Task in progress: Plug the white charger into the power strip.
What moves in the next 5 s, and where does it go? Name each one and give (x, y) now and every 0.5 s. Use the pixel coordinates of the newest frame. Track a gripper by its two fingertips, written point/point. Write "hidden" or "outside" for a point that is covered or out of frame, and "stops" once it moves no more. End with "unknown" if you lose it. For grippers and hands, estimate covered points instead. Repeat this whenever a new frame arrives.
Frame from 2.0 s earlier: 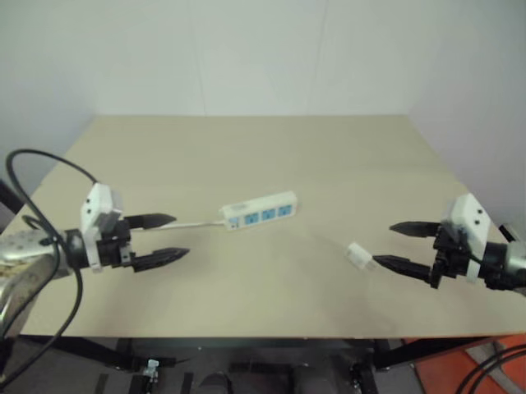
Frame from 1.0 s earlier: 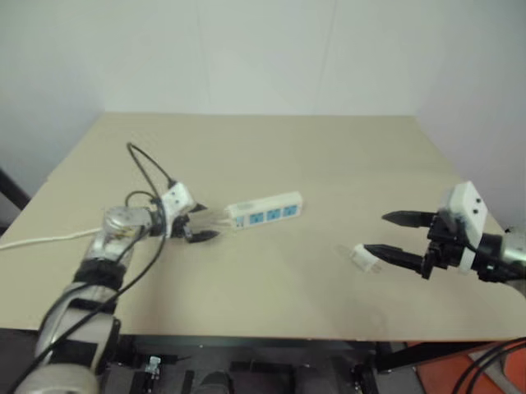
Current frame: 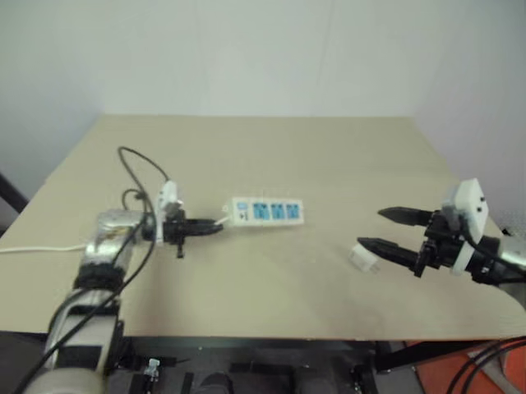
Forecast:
white power strip with blue sockets: (266, 212) (248, 242) (246, 249) (247, 249) (250, 248) (250, 251) (275, 269) (283, 280) stops
left gripper: (221, 222)/(224, 227) (204, 254)/(209, 265) (208, 253)/(219, 274) (219, 244)/(233, 268) (229, 241)/(243, 269) (228, 244)/(241, 268) (254, 252)/(257, 283) (262, 261)/(262, 293) stops
right gripper: (377, 212)/(357, 239) (369, 214)/(349, 241) (365, 212)/(346, 239) (362, 209)/(342, 235) (360, 208)/(340, 234) (358, 204)/(339, 231) (361, 198)/(344, 224) (365, 205)/(341, 221) (367, 236)/(352, 250) (367, 250)/(349, 265) (365, 254)/(356, 263)

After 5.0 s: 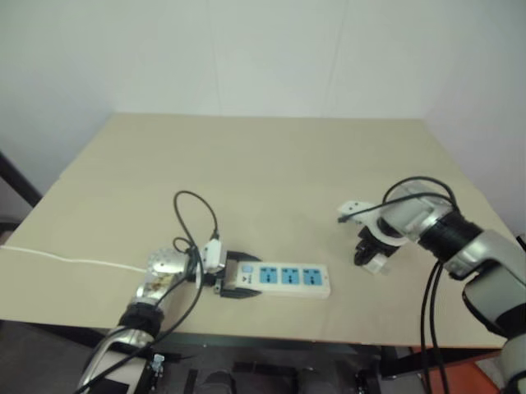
white charger: (374, 261) (321, 204) (275, 249) (267, 254) (263, 257) (265, 257) (265, 259) (266, 263) (270, 266) stops
right gripper: (365, 254)/(356, 263) (310, 193)/(306, 199) (266, 236)/(262, 250) (260, 241)/(255, 255) (256, 245)/(252, 259) (258, 245)/(254, 259) (258, 247)/(254, 261) (258, 251)/(253, 265) (262, 255)/(258, 270) (264, 256)/(260, 271) (264, 256)/(260, 276)

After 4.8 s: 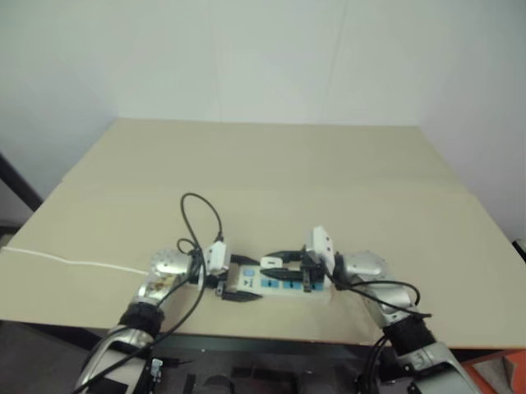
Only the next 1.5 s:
left gripper: (264, 264)/(263, 296) (262, 264)/(262, 296) (256, 257)/(255, 293) (235, 245)/(235, 285)
right gripper: (264, 256)/(260, 271) (264, 256)/(260, 283) (272, 255)/(268, 288) (315, 242)/(310, 276)

